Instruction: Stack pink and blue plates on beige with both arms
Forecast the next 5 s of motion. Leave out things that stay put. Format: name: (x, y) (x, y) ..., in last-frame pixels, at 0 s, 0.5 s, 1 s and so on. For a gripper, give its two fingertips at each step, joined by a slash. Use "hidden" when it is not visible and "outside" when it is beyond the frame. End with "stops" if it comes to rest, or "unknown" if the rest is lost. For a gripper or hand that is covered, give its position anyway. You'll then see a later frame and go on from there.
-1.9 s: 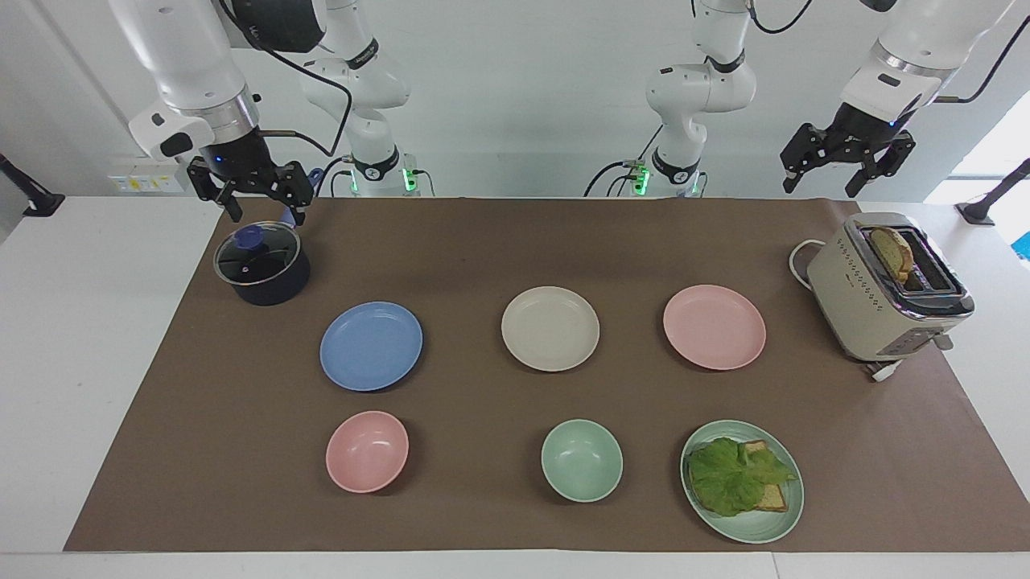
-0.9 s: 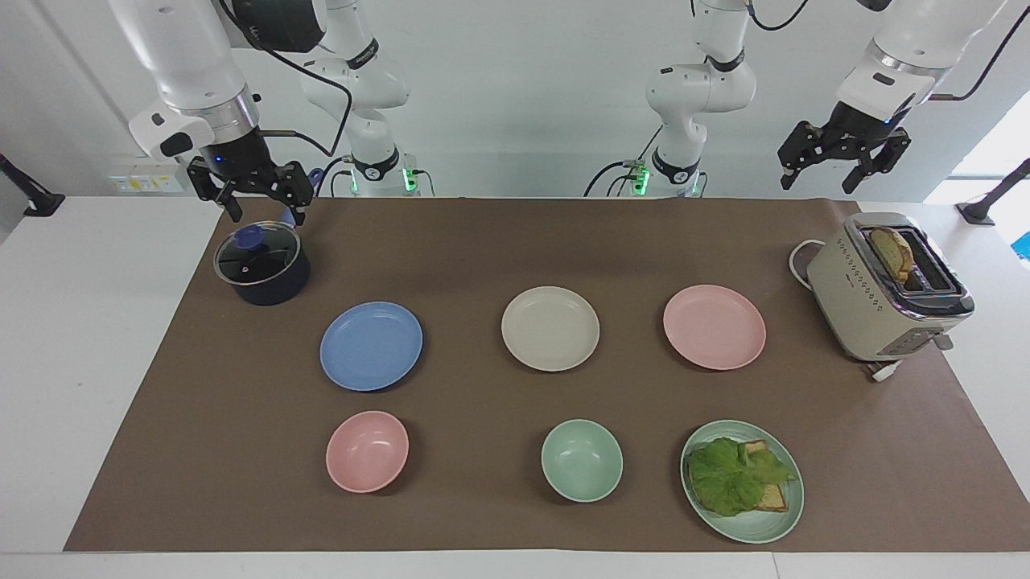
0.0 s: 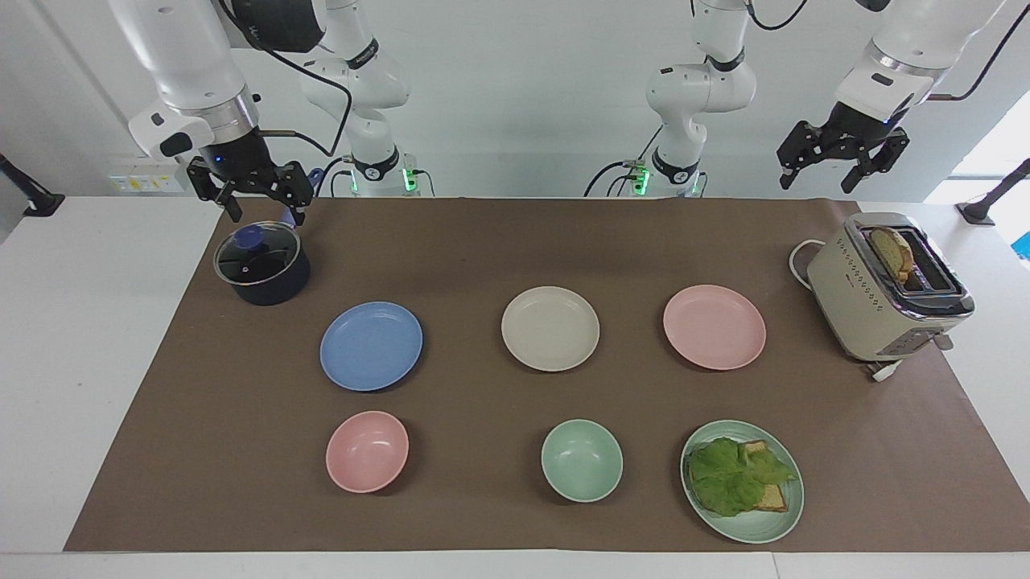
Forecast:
pink plate: (715, 326) (715, 326) (715, 326) (715, 326) (715, 326) (715, 326) (715, 334) (720, 335) (726, 323) (602, 319) (568, 326)
robot's left gripper: (788, 184)/(845, 187) (783, 197)/(839, 200) (770, 256)/(821, 257) (759, 308)/(805, 307) (738, 331)/(780, 332) (741, 337)/(769, 337) (760, 338)/(764, 339) (784, 323)/(787, 323) (721, 311)/(724, 311) (635, 312)/(638, 312) (613, 321)/(615, 321)

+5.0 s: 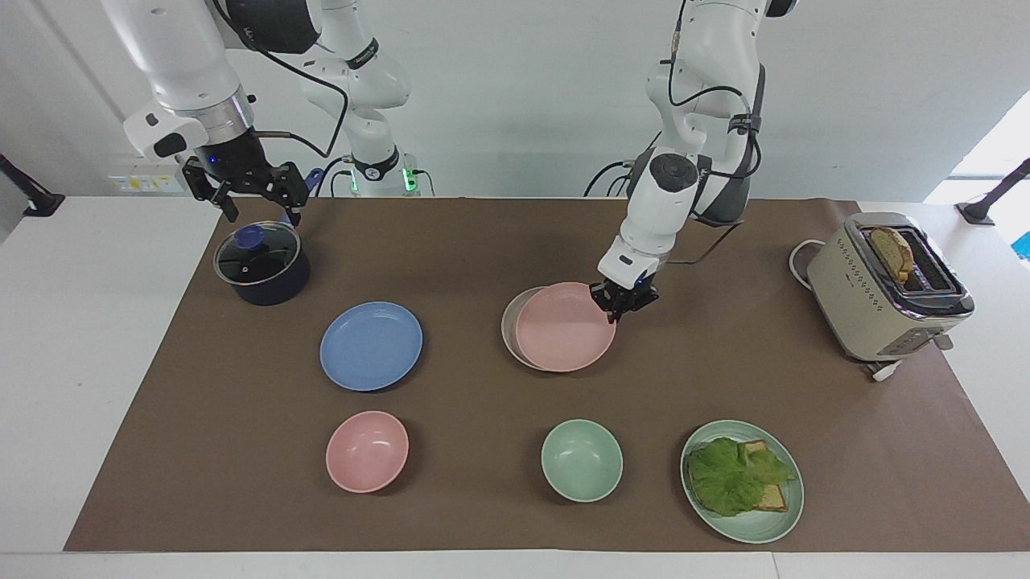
robot's left gripper: (612, 322)/(614, 322) (608, 323)/(610, 323) (606, 324)/(608, 324) (595, 323)/(624, 323) (631, 328)/(674, 324) (724, 302)/(770, 300) (764, 271)/(813, 272) (784, 236)/(837, 237) (801, 205)/(857, 206) stops
robot's right gripper: (236, 217)/(294, 221) (236, 217)/(294, 221) (235, 217)/(294, 221) (235, 217)/(293, 221) (235, 217)/(293, 221) (233, 217)/(291, 222) (227, 234)/(283, 238) (246, 273)/(298, 276) (277, 315)/(324, 316) (294, 340)/(335, 338) (309, 342)/(337, 341)

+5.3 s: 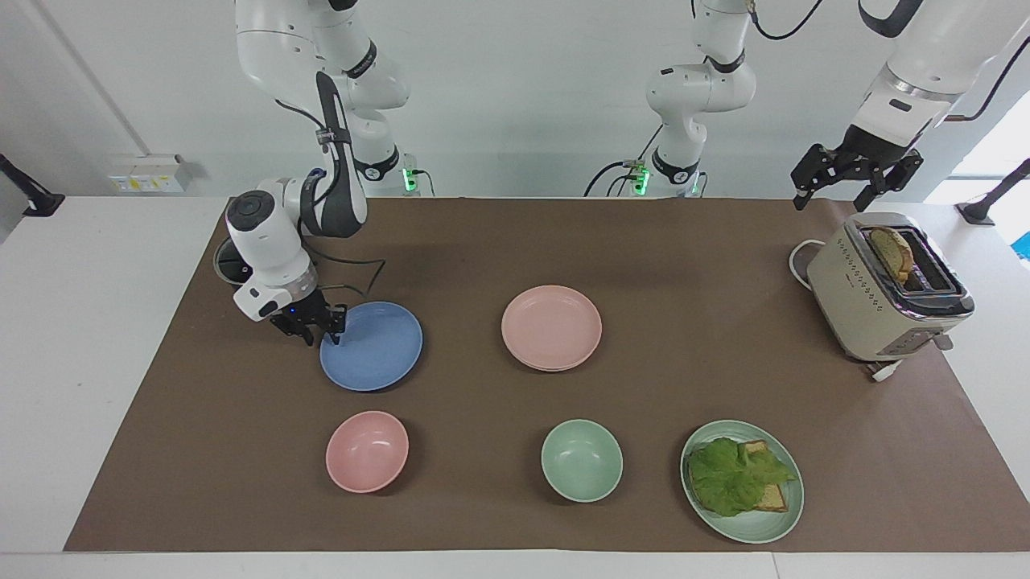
blue plate: (372, 346) (375, 343) (389, 331) (503, 318) (547, 320) stops
robot's right gripper: (318, 343)/(331, 342) (324, 340)/(326, 340) (363, 324)/(365, 324) (447, 318)/(449, 318) (495, 321)/(498, 320) (502, 324)/(504, 323) (492, 328)/(512, 326) (423, 320)/(466, 320) (309, 290)/(355, 294) (244, 226)/(295, 233) (231, 207)/(288, 216)

